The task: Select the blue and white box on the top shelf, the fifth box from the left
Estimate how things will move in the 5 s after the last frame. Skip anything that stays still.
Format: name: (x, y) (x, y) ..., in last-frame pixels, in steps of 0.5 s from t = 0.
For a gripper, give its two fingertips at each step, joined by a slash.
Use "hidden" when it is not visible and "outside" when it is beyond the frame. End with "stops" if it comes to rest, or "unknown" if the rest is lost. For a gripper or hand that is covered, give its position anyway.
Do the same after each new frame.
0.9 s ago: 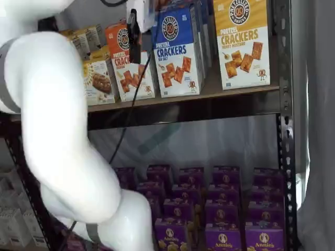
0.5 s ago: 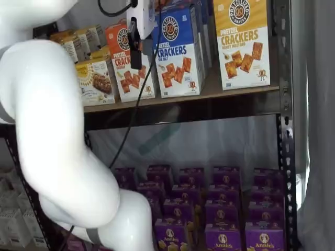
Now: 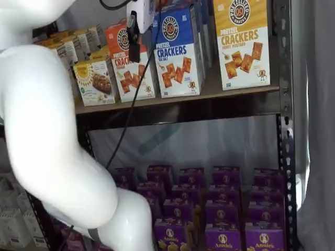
black two-finger gripper: (135, 62)/(140, 48) (139, 49)/(144, 36) (143, 36)/(148, 25) (149, 27)/(153, 17) (156, 27)/(160, 18) (160, 31)/(164, 22) (162, 33)/(164, 25) (162, 36)/(165, 28) (162, 38)/(165, 29) stops

